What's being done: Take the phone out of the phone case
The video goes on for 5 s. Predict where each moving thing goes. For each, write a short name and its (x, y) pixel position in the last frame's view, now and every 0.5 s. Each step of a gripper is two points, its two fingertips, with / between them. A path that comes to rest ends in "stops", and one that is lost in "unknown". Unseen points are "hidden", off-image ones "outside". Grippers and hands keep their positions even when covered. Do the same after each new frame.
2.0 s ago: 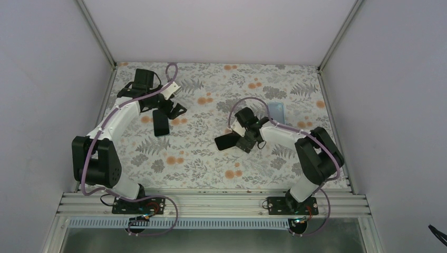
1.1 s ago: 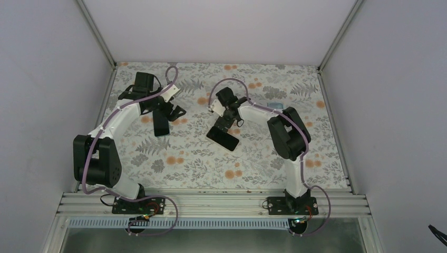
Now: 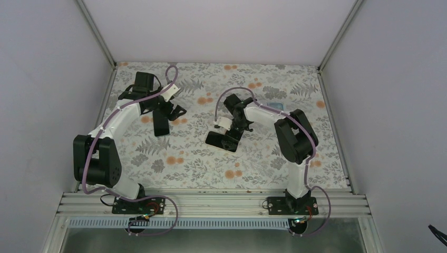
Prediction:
black phone: (222, 141) (222, 142) (221, 143) (220, 141) (216, 130) (210, 118) (205, 114) (201, 114) (198, 115) (200, 116) (196, 113)
beige phone case: (222, 141) (222, 142) (221, 143) (220, 141) (216, 130) (210, 118) (205, 114) (201, 114) (198, 115) (200, 116) (196, 113)
robot's left gripper: (173, 98)/(185, 112) (173, 99)/(185, 112) (173, 98)/(185, 112) (176, 99)/(188, 112) (186, 100)/(195, 109) (191, 104)/(198, 110) (194, 104)/(200, 107) (197, 108)/(200, 109) (197, 108)/(198, 108) (196, 109)/(196, 110) (194, 111)/(194, 112)
robot's right gripper: (225, 150)/(233, 134) (223, 154)/(230, 136) (224, 153)/(230, 138) (224, 150)/(229, 136) (218, 134)/(225, 119) (212, 122)/(219, 106) (207, 119)/(213, 103) (202, 118)/(209, 102) (200, 119)/(206, 102) (213, 120)/(222, 100) (218, 116)/(226, 98)

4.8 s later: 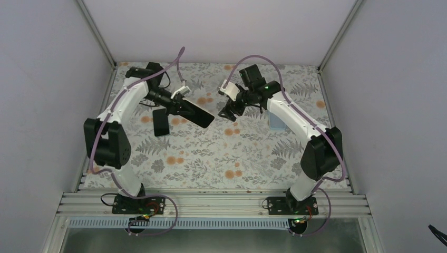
robot's right gripper: (219, 115)/(228, 97) (217, 121)/(224, 103) (217, 120)/(224, 103) (216, 118)/(223, 102) (215, 115)/(222, 101) (215, 113)/(222, 98) (220, 105)/(228, 90) (222, 114)/(227, 98) (221, 118)/(226, 103) stops

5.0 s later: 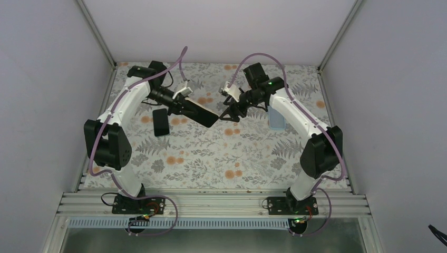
black phone: (200, 113) (199, 110) (202, 117) (198, 119) (191, 116) (187, 108) (195, 97) (214, 73) (223, 53) (226, 47) (226, 47)
beige phone case: (200, 113) (199, 110) (202, 117) (198, 119) (191, 116) (187, 108) (195, 97) (214, 73) (223, 53) (226, 47) (226, 47)
robot's left gripper: (197, 111)/(197, 112) (199, 110)/(198, 111) (201, 114)/(201, 115) (198, 116)/(198, 117) (192, 115)/(192, 116) (187, 106)/(187, 108) (192, 78)/(193, 100) (170, 58)/(185, 85) (213, 56)/(228, 77) (221, 48)/(237, 67) (223, 46)/(240, 64)
robot's right gripper: (220, 118)/(225, 104) (219, 114)/(225, 100) (213, 118)/(214, 103) (206, 122)/(207, 107) (197, 118)/(199, 106) (192, 109)/(192, 108) (199, 100)/(199, 99) (226, 70)/(227, 70) (232, 53)/(233, 52) stops

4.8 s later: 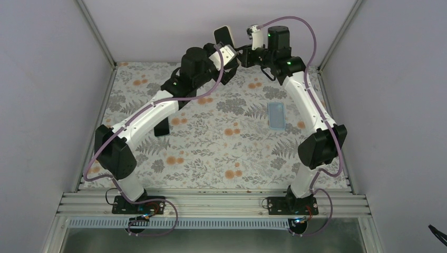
black phone: (226, 47) (226, 46) (227, 42) (228, 36) (231, 35) (229, 41) (210, 54) (170, 84) (141, 114) (135, 131) (138, 131)
beige phone case: (226, 47) (226, 46) (227, 42) (229, 36) (233, 35) (234, 40) (253, 51) (246, 92) (239, 120) (238, 125) (240, 131)
robot's left gripper: (221, 47)/(238, 66) (222, 48)/(239, 65) (221, 47)/(238, 62) (210, 44)/(225, 52) (217, 47)/(225, 49) (220, 46)/(221, 46) (203, 62)/(204, 62) (151, 89)/(152, 89) (133, 121)/(134, 122) (130, 132)/(131, 133) (135, 133)/(139, 142)
robot's right gripper: (234, 51)/(235, 51) (234, 51)/(235, 51) (234, 48)/(235, 48) (230, 46)/(231, 45) (234, 50)/(234, 50) (237, 51)/(238, 51) (260, 60)/(261, 60) (252, 111)/(253, 110) (246, 125)/(247, 125) (245, 129)/(246, 128) (245, 130)/(259, 123)

